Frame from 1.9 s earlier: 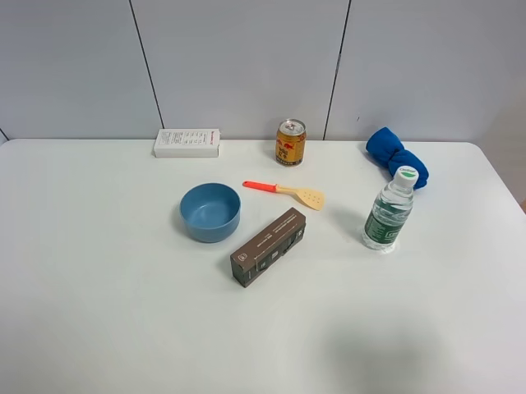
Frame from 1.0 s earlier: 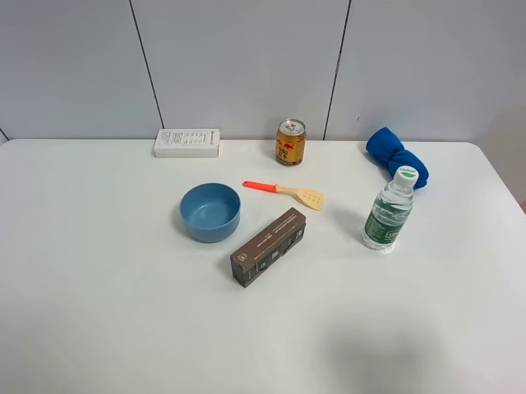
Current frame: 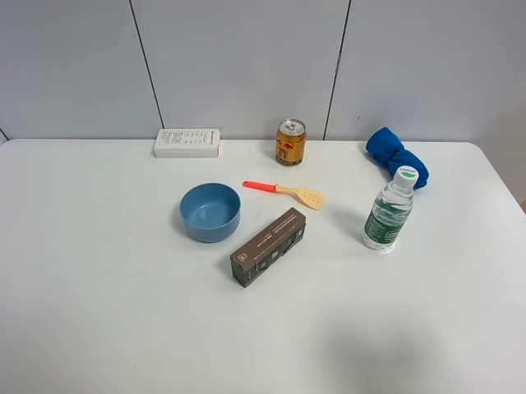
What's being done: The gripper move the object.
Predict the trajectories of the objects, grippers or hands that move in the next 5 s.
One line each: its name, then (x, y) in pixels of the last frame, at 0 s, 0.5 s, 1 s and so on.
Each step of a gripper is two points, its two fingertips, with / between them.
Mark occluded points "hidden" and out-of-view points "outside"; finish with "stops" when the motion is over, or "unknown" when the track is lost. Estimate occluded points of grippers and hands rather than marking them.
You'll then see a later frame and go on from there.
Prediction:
rolled blue towel: (397, 158) (397, 158) (397, 158) (397, 158) (397, 158) (397, 158) (397, 158) (396, 160) (417, 123) (428, 39) (243, 102)
black robot gripper: outside outside outside (468, 85)/(478, 43) (436, 112)/(440, 78) (404, 147)/(403, 122) (384, 166)/(390, 145) (386, 165)/(387, 150) (409, 126)/(408, 106) (408, 49)/(418, 27) (234, 120)/(245, 87)

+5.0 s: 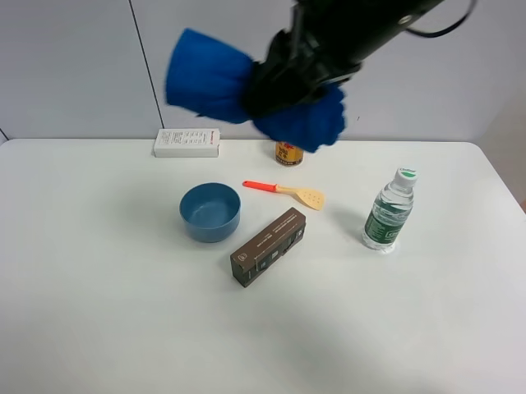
rolled blue towel: (255, 92) (112, 214) (120, 251) (137, 275) (140, 280) stops
black robot gripper: (246, 109)/(256, 76) (97, 250)/(118, 224) (101, 285)/(122, 260) (115, 304)/(134, 281) (95, 277)/(124, 272) (72, 237)/(105, 240) outside outside outside outside outside

